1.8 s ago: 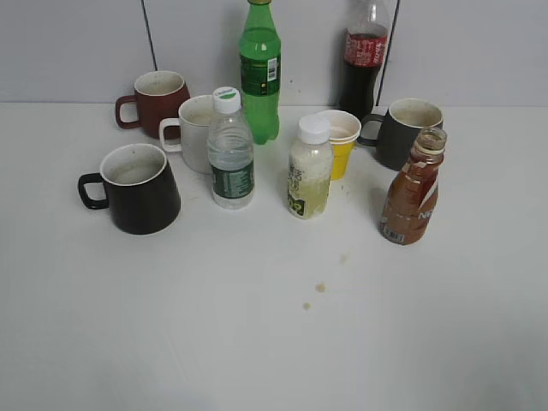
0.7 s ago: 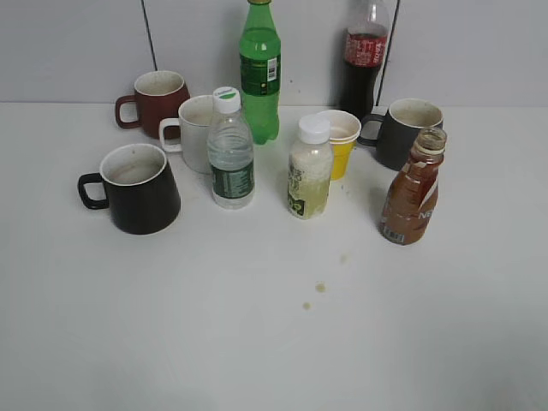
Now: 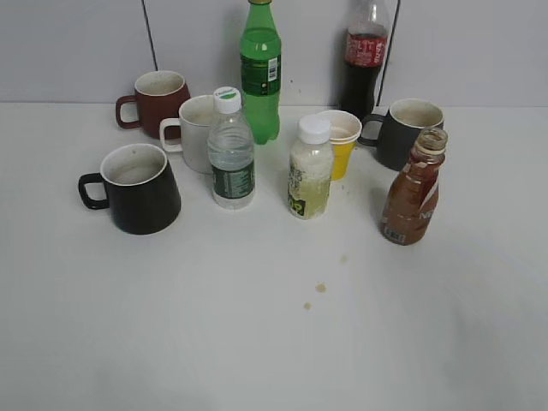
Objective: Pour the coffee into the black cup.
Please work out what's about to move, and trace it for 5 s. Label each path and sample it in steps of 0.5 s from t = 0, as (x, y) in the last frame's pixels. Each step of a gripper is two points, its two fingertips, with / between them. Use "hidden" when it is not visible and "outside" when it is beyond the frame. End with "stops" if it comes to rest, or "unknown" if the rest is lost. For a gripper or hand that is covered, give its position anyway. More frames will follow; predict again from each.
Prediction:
black mug: (136, 188) (136, 188) (136, 188) (136, 188) (136, 188) (137, 188) (142, 179) (145, 173) (139, 166) (156, 180) (231, 207)
brown Nescafe coffee bottle: (413, 190) (413, 190) (413, 190) (413, 190) (413, 190) (413, 190) (413, 190) (412, 190) (412, 187) (411, 173) (380, 119)
robot's left gripper: outside outside (20, 138)/(41, 138) (33, 171)/(53, 172) (57, 197)/(78, 199) (81, 185)/(106, 187) (104, 166)/(119, 167) (116, 157)/(120, 158) (102, 144)/(106, 144) (122, 147)/(126, 148) (215, 166)/(218, 168)
robot's right gripper: outside outside (509, 67)/outside (466, 127)/(521, 116) (428, 236)/(473, 222) (427, 235)/(471, 222) (424, 214)/(469, 201) (389, 207)/(429, 193) (374, 203)/(410, 191) (375, 198)/(407, 187) (347, 127)/(380, 98)

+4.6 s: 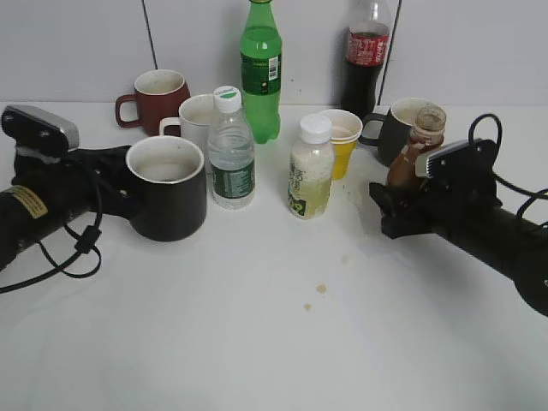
black mug: (164, 188) (246, 211) (285, 222) (289, 222) (289, 222) (289, 223) (289, 223) (289, 223) (289, 225) (289, 225) (246, 205)
brown Nescafe coffee bottle: (411, 169) (374, 110) (363, 114) (355, 113) (353, 115) (351, 117) (349, 117) (348, 115) (351, 111) (354, 104) (373, 111)
robot's left gripper: (142, 155)/(145, 156) (228, 164)/(232, 167) (269, 171)/(272, 174) (272, 169)/(275, 171) (273, 169)/(276, 172) (273, 169)/(276, 172) (273, 169)/(276, 172) (273, 169)/(276, 172) (273, 170)/(276, 173) (273, 170)/(276, 173) (262, 162)/(265, 164)
robot's right gripper: (373, 185)/(405, 172) (336, 127)/(367, 94) (327, 128)/(349, 85) (333, 122)/(350, 78) (335, 115)/(348, 71) (343, 111)/(353, 68) (344, 104)/(351, 62) (344, 102)/(350, 60) (347, 100)/(354, 58) (349, 99)/(360, 56) (340, 97)/(366, 56)

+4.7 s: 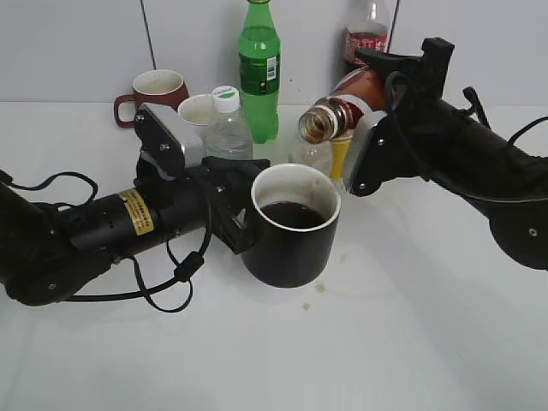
black mug: (289, 225) (221, 194) (152, 163) (130, 174) (136, 185) (140, 181) stops
brown Nescafe coffee bottle: (355, 101) (384, 117) (414, 132) (433, 153) (430, 168) (419, 176) (409, 183) (403, 183) (399, 186) (395, 189) (395, 189)
robot's left gripper: (273, 170)/(276, 173) (237, 151)/(240, 153) (112, 123)/(116, 124) (88, 152)/(92, 153) (111, 156)/(115, 156) (105, 159)/(118, 161) (92, 173)/(109, 176) (48, 159)/(68, 160) outside/(20, 130) outside outside
robot's right gripper: (348, 98)/(362, 55) (346, 107)/(379, 70) (382, 148)/(425, 138) (404, 174)/(445, 169) (399, 179)/(439, 173) (390, 193)/(428, 186) (375, 195)/(411, 189) (373, 214)/(418, 209) (378, 216)/(421, 206) (417, 232)/(465, 217) outside

